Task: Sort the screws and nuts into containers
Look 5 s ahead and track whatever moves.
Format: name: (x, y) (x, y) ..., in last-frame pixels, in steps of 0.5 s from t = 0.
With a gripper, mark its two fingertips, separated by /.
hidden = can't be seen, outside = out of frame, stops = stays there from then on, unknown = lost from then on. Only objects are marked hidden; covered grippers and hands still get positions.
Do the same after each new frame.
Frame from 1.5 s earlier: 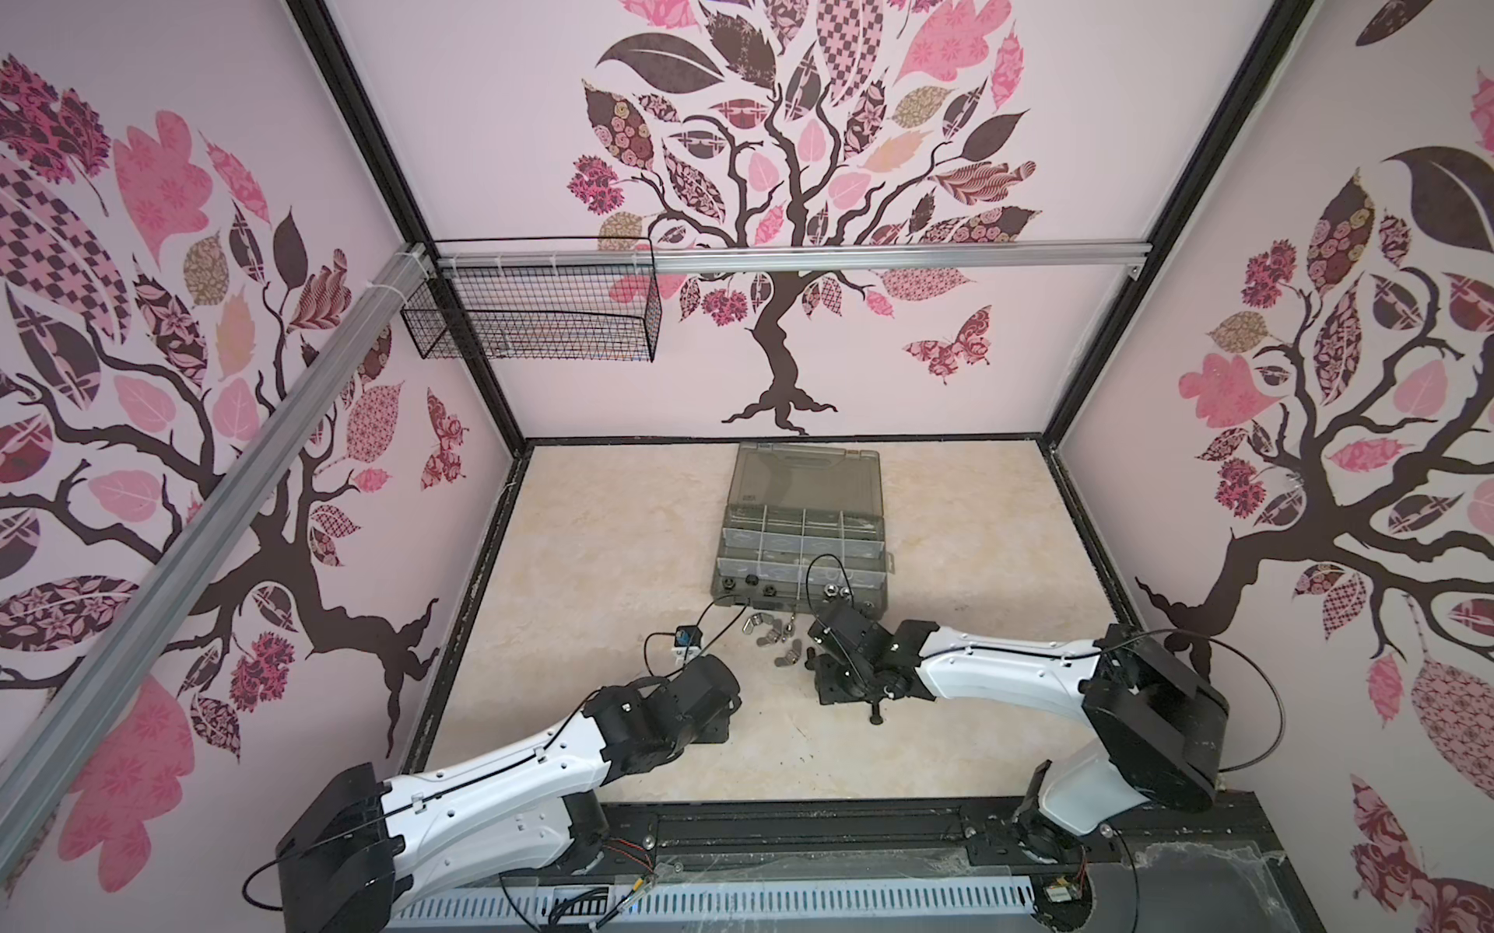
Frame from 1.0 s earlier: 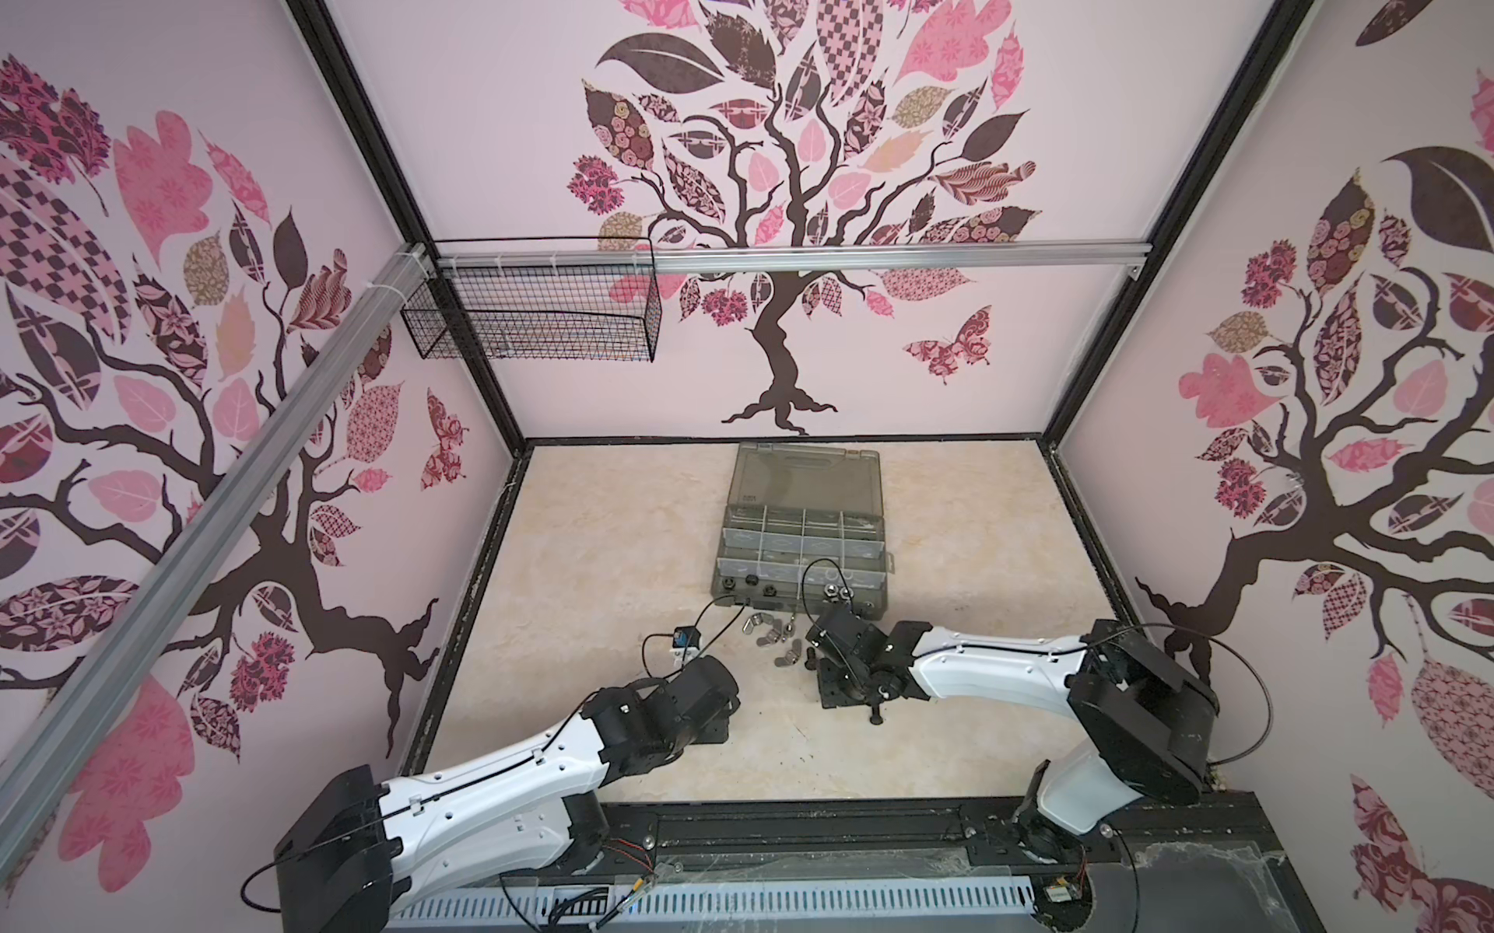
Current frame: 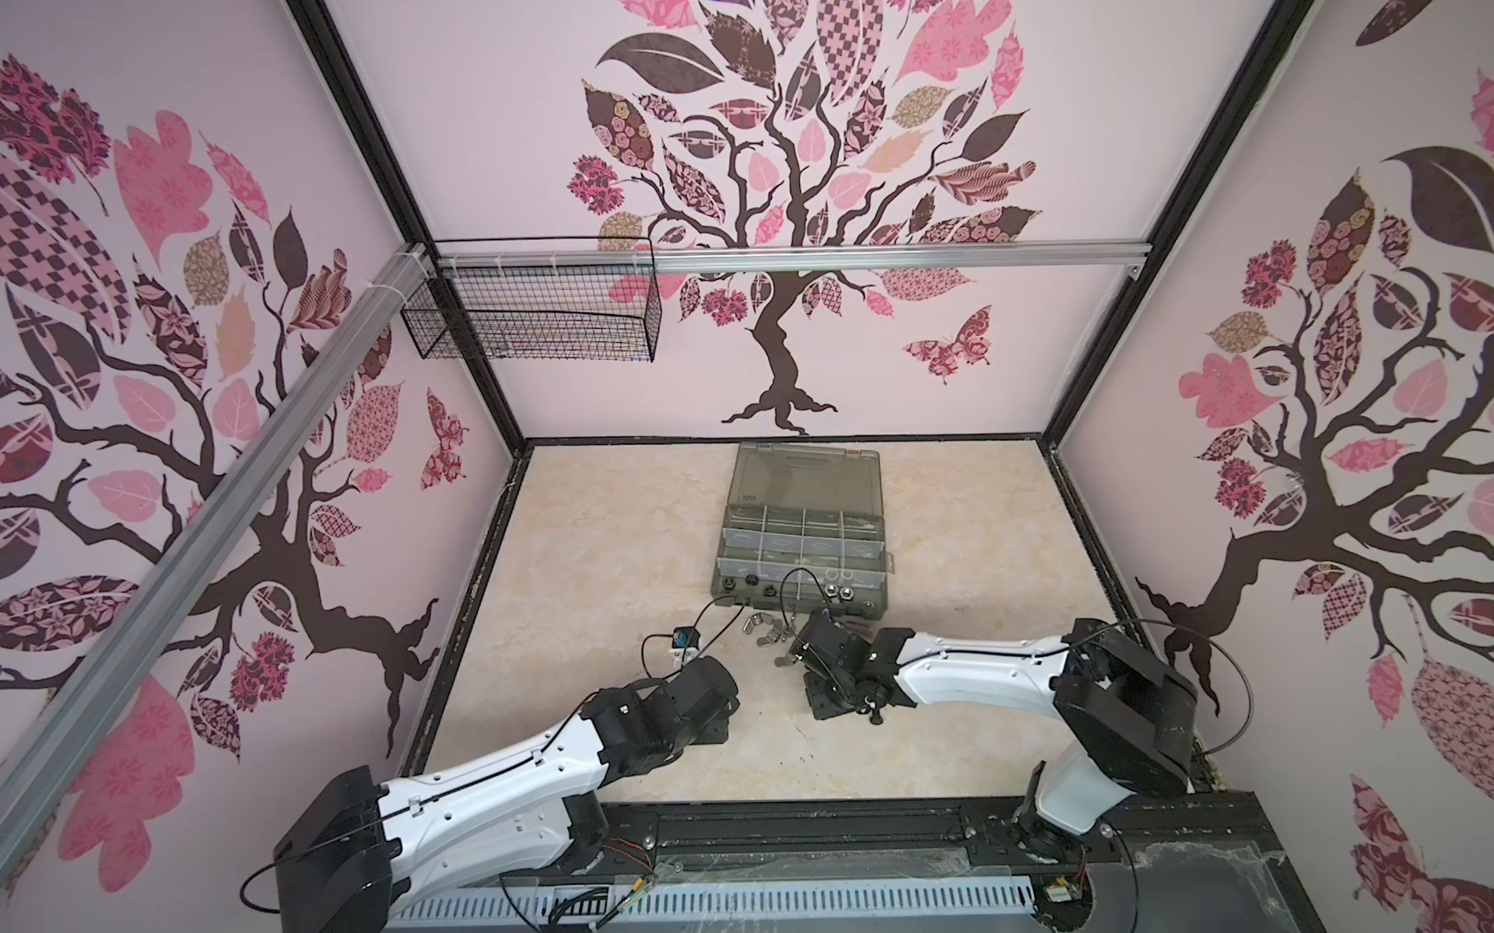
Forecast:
robot's right gripper: (815, 699)/(832, 694) (823, 695)/(830, 693) (828, 581)/(836, 580) (847, 541)/(854, 540) (855, 551)/(874, 548) (858, 565)/(880, 562) (873, 611)/(895, 609) (834, 644)/(856, 640) (806, 649)/(827, 644) stops

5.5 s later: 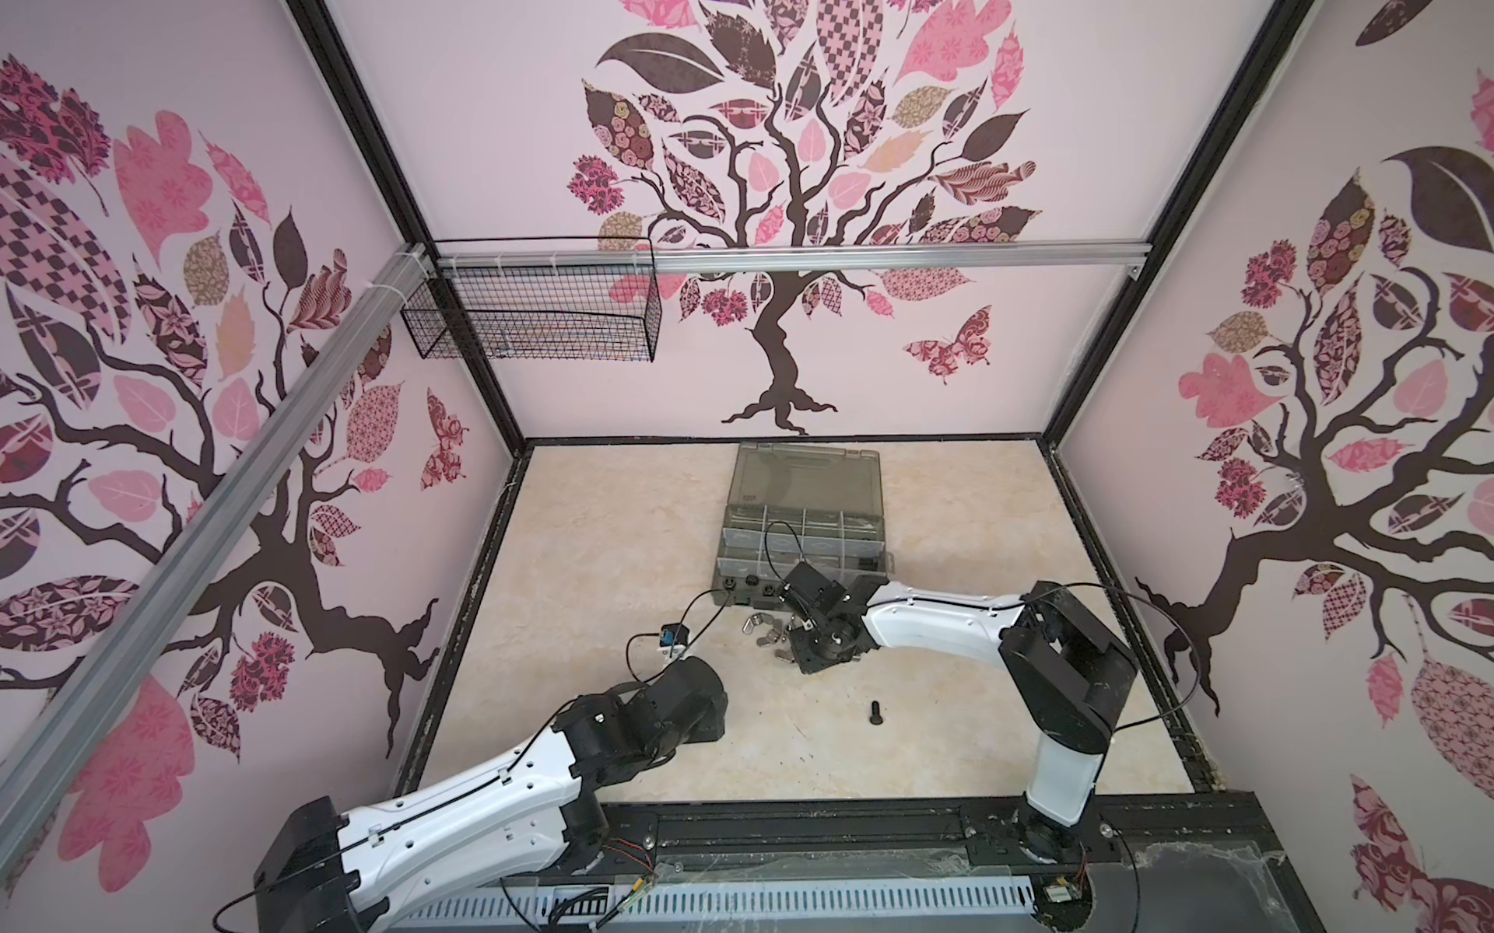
robot's left gripper: (699, 702)/(726, 700) (698, 703)/(725, 700) (697, 702)/(724, 699) (694, 702)/(722, 699) (691, 703)/(719, 700) (692, 703)/(720, 700) (702, 701)/(730, 700) (740, 708)/(769, 714) (817, 706)/(846, 717) (866, 702)/(893, 713) (856, 704)/(880, 716)
robot's right gripper: (807, 657)/(815, 654) (809, 654)/(814, 652) (812, 660)/(822, 656) (812, 660)/(818, 657) (810, 600)/(817, 598) (865, 530)/(871, 529) (856, 540)/(874, 536) (888, 547)/(910, 546) (941, 610)/(966, 614) (951, 623)/(976, 629) (947, 625)/(972, 632)

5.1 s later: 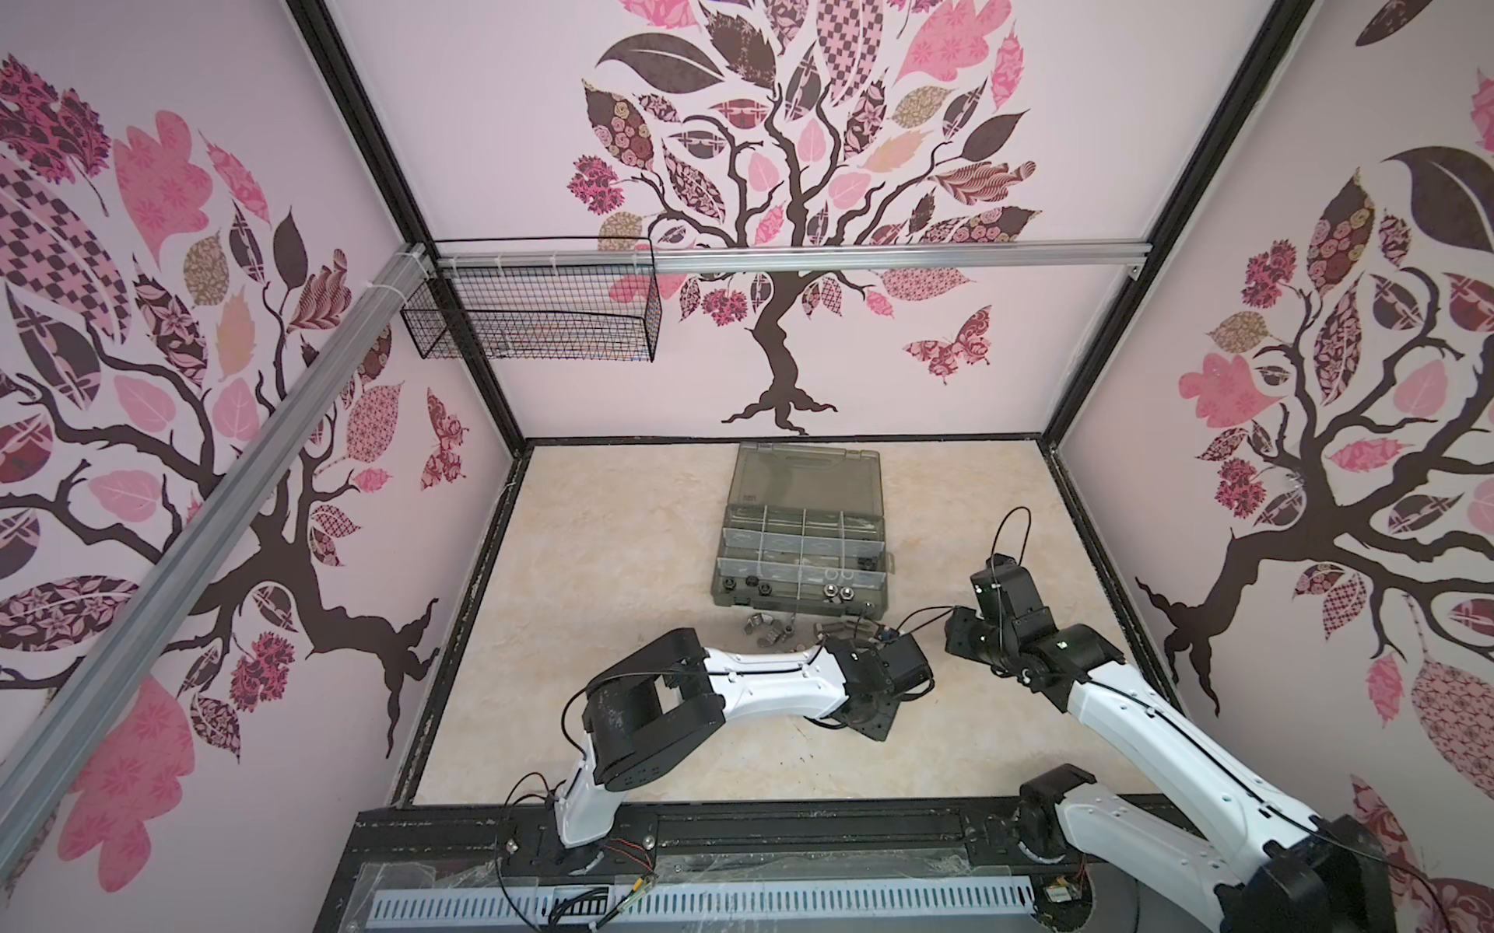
robot's left gripper: (852, 705)/(875, 717) (843, 704)/(865, 717) (856, 702)/(876, 718) (829, 708)/(842, 717) (822, 644)/(834, 649) (846, 561)/(857, 564) (854, 530)/(865, 532) (857, 535)/(876, 538) (820, 544)/(841, 547) (715, 595)/(740, 596) (685, 618)/(711, 618)
robot's right gripper: (946, 626)/(971, 632) (944, 625)/(969, 632) (948, 624)/(973, 631) (948, 624)/(973, 631) (947, 624)/(971, 631) (944, 626)/(967, 632) (941, 627)/(964, 633) (939, 626)/(963, 632) (938, 627)/(961, 632) (910, 636)/(932, 639) (877, 638)/(904, 641)

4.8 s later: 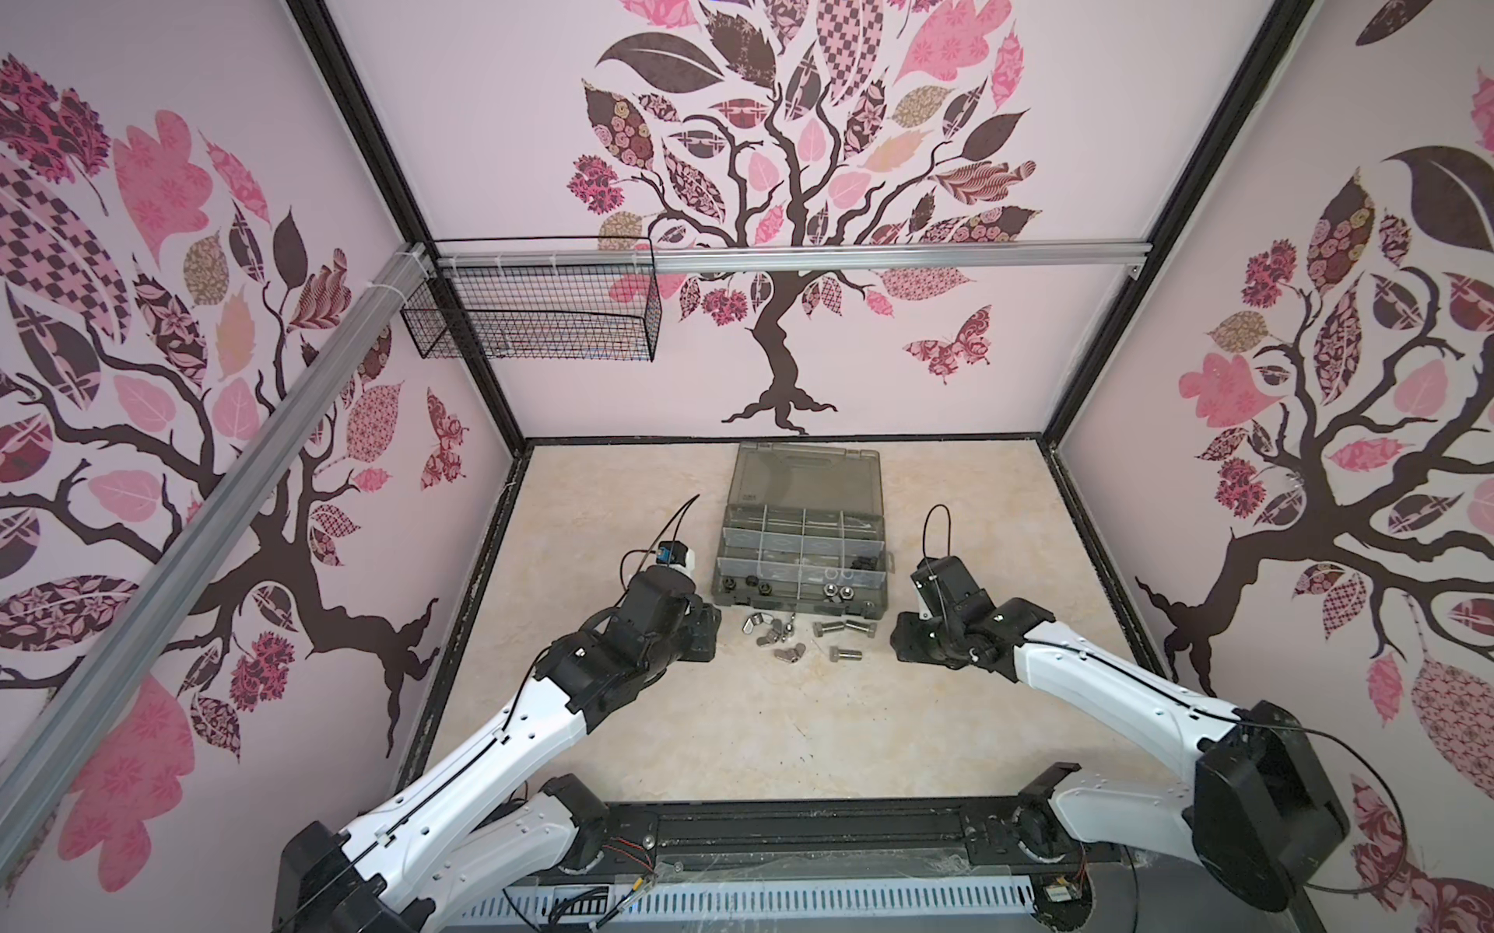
robot's left gripper: (694, 614)/(720, 615) (680, 627)/(705, 625) (664, 640)/(688, 636) (668, 649)/(692, 646) stops
robot's right gripper: (891, 640)/(914, 643) (858, 643)/(890, 644) (835, 650)/(871, 647) (830, 656)/(868, 652) (823, 658)/(860, 654) (826, 658)/(855, 655) (825, 657)/(853, 654) (824, 657)/(853, 654) (819, 638)/(848, 634) (800, 527)/(828, 524) (806, 542)/(833, 537)

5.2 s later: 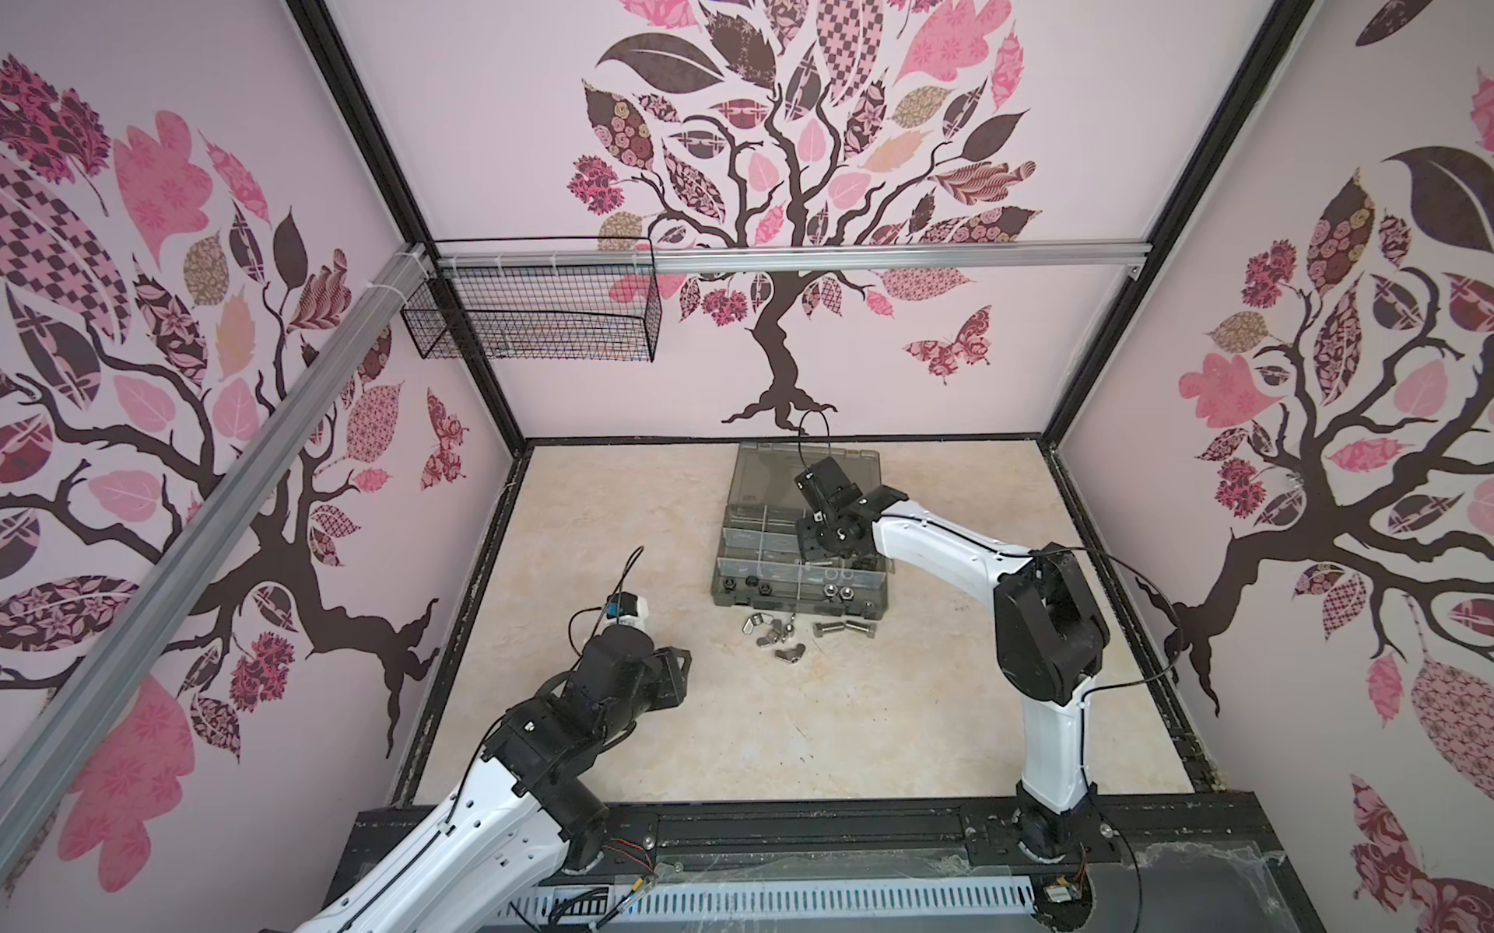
robot's left gripper: (666, 661)/(690, 657) (671, 665)/(694, 660) (686, 667)/(707, 664) (722, 663)/(743, 662) (752, 647)/(773, 647) (782, 633)/(802, 634) (791, 636)/(809, 637) (810, 624)/(829, 625) (811, 631)/(826, 634) stops
robot's right gripper: (804, 542)/(836, 537) (811, 548)/(846, 542) (844, 570)/(882, 565) (877, 606)/(917, 604) (895, 631)/(935, 632) (903, 641)/(944, 644) stops

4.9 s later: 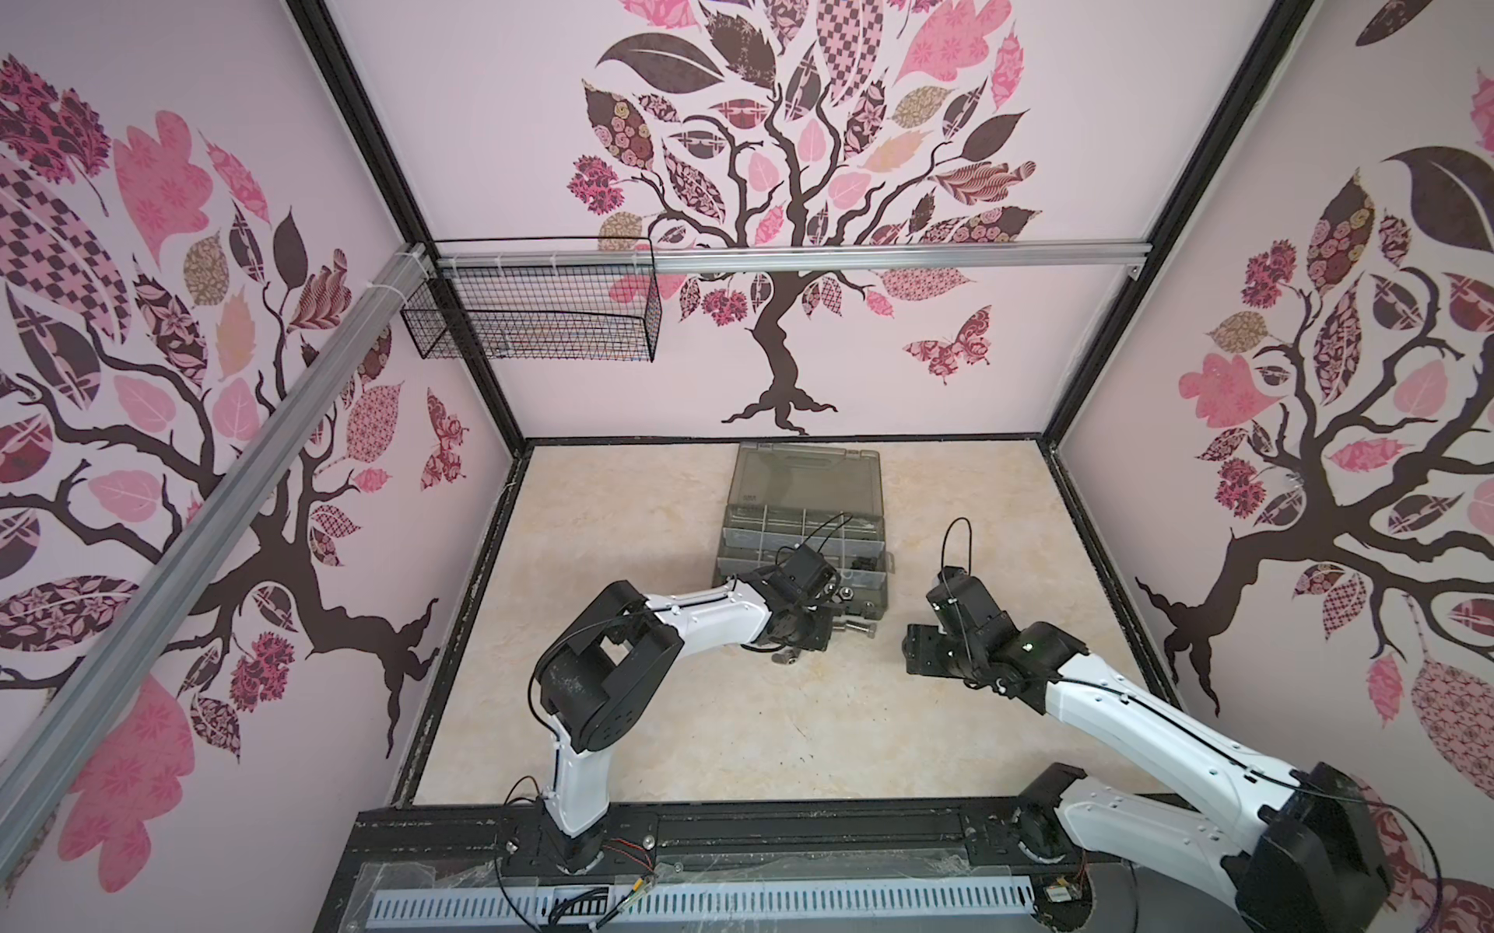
robot's left gripper: (815, 632)/(819, 633) (813, 623)/(816, 624) (813, 550)/(816, 551) (809, 556)/(813, 556) (804, 544)/(818, 544) (755, 581)/(770, 581) (720, 628)/(736, 626) (706, 643)/(722, 641) (701, 656)/(716, 653) stops
robot's right gripper: (904, 646)/(944, 649) (905, 645)/(946, 648) (909, 635)/(950, 638) (913, 637)/(954, 641) (910, 638)/(951, 641) (896, 635)/(936, 639) (883, 635)/(915, 640) (876, 632)/(902, 636) (872, 629)/(895, 633) (866, 626)/(886, 631) (868, 627)/(878, 629)

